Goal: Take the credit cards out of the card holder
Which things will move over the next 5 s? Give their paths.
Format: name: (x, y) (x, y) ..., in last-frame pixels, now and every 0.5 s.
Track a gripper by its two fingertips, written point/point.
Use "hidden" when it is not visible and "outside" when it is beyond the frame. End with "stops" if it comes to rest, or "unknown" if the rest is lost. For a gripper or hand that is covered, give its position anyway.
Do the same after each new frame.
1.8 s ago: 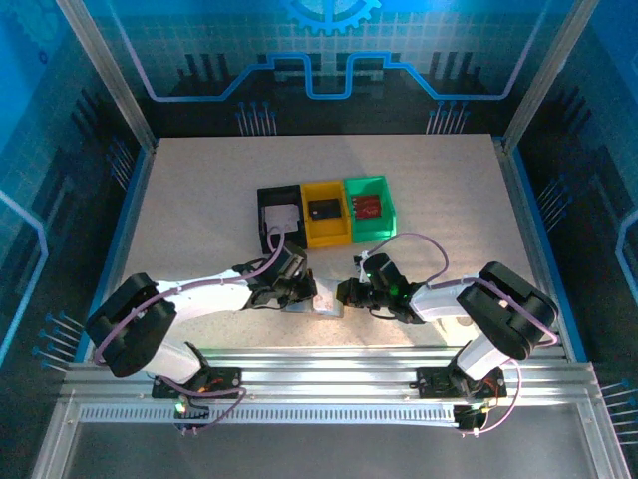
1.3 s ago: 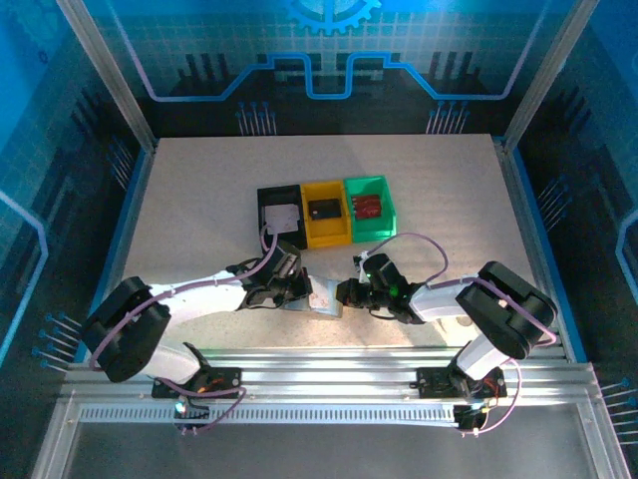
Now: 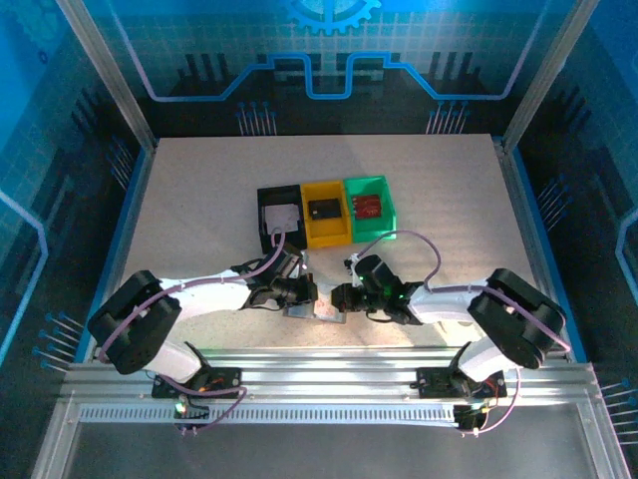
white and pink credit card: (326, 301) (326, 300) (321, 299) (315, 294) (309, 289) (304, 287) (309, 291) (311, 292) (312, 294) (314, 296) (316, 299)
robot's left gripper: (316, 296)/(316, 296) (314, 296)/(314, 296) (311, 295)/(311, 295) (304, 286)/(304, 286) (299, 284)/(299, 284) (298, 283)/(298, 283) (302, 286)/(302, 286) (302, 288)/(302, 288) (305, 292)/(305, 292) stops
robot's right gripper: (332, 297)/(332, 297) (336, 297)/(336, 297) (336, 296)/(336, 296) (337, 296)/(337, 296) (346, 298)/(346, 298) (340, 291)/(350, 290) (331, 299)/(345, 295) (321, 301)/(333, 297) (316, 304)/(325, 300) (319, 301)/(325, 298) (321, 298)/(323, 298)

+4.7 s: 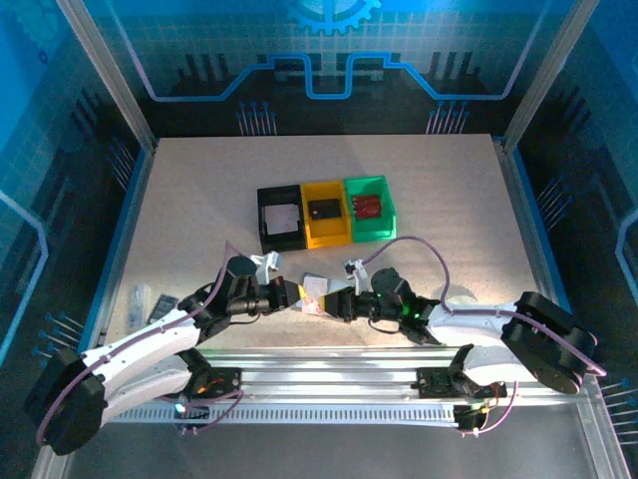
white and pink credit card: (314, 296) (318, 300) (322, 304) (325, 309) (322, 321) (320, 332) (320, 330) (314, 316) (315, 301) (315, 298) (321, 293)
robot's left gripper: (304, 293)/(304, 293) (302, 294)/(302, 294) (292, 292)/(303, 290) (288, 296)/(304, 294) (305, 305)/(316, 305) (314, 315)/(319, 316) (319, 315)/(319, 315) (309, 302)/(309, 302) (307, 285)/(307, 285) (307, 286)/(307, 286) (302, 288)/(310, 287)
robot's right gripper: (320, 300)/(324, 298) (321, 297)/(321, 297) (323, 297)/(323, 297) (333, 310)/(333, 310) (328, 324)/(328, 324) (328, 328)/(328, 328) (332, 324)/(332, 323) (341, 309)/(344, 304) (328, 320)/(332, 314) (324, 306)/(326, 302) (330, 299)/(330, 299)

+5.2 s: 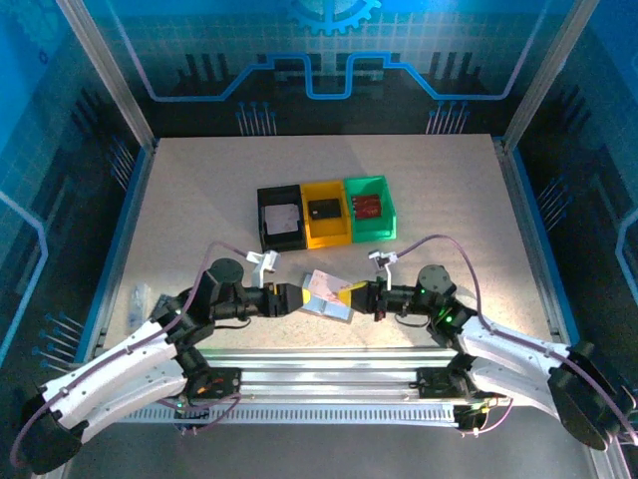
white and pink credit card: (330, 287) (327, 301) (325, 309) (320, 307) (318, 308) (317, 303) (305, 277) (288, 249) (274, 235) (271, 225) (273, 217)
robot's left gripper: (300, 297)/(309, 296) (300, 312)/(309, 315) (306, 310)/(311, 312) (309, 309)/(311, 310) (310, 309)/(310, 309) (307, 304)/(307, 304) (296, 280)/(296, 280) (280, 251)/(280, 251) (267, 236)/(267, 236) (264, 227)/(264, 227) (268, 217)/(268, 217)
robot's right gripper: (340, 294)/(340, 294) (340, 311)/(340, 311) (338, 313)/(338, 313) (335, 311)/(335, 311) (333, 311)/(333, 311) (343, 295)/(343, 292) (362, 278)/(372, 271) (398, 254)/(430, 248) (425, 258)/(464, 257) (434, 259)/(475, 256) (434, 261)/(475, 258)

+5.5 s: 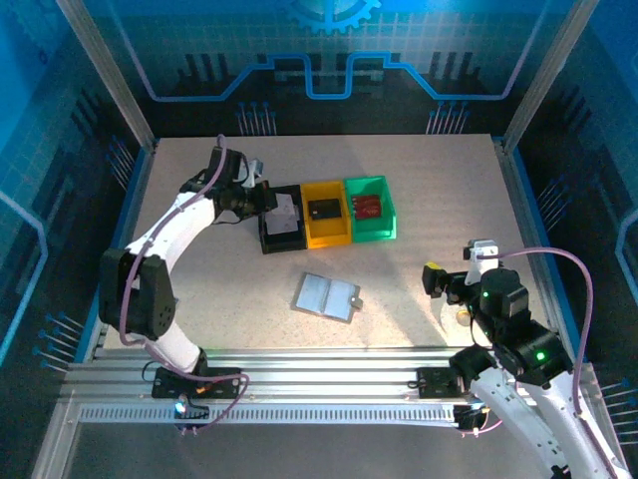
robot's left gripper: (276, 204)/(276, 204) (278, 208)/(278, 208) (281, 210)/(281, 210) (282, 208)/(283, 208) (284, 206)/(284, 206) (283, 207)/(284, 207) (282, 207)/(285, 206) (278, 206)/(281, 205) (273, 204)/(277, 203) (266, 196)/(271, 193) (257, 167)/(271, 159)

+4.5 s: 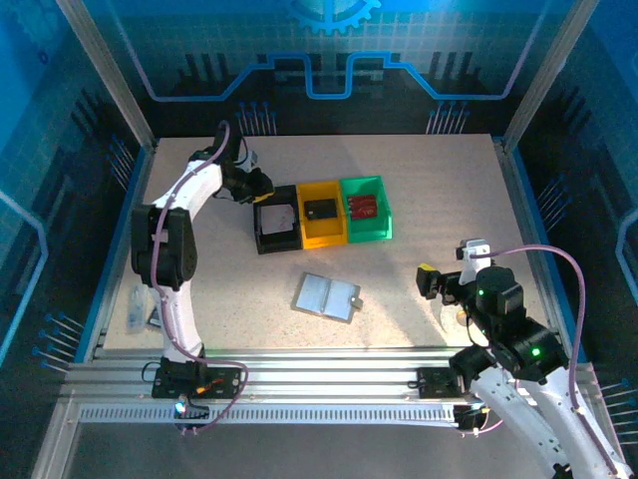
robot's left gripper: (266, 196)/(271, 193) (257, 167)/(271, 159) (239, 179)/(271, 171) (226, 210)/(258, 204) (212, 247)/(246, 242) (204, 247)/(240, 243) (204, 249)/(241, 247) (200, 251)/(236, 246) (189, 244)/(225, 236) (193, 233)/(228, 227) (200, 225)/(235, 221)
robot's right gripper: (424, 265)/(464, 259) (423, 265)/(462, 259) (420, 266)/(459, 259) (416, 267)/(454, 259) (407, 254)/(446, 244) (421, 240)/(459, 234) (416, 230)/(451, 226) (416, 223)/(451, 220) stops

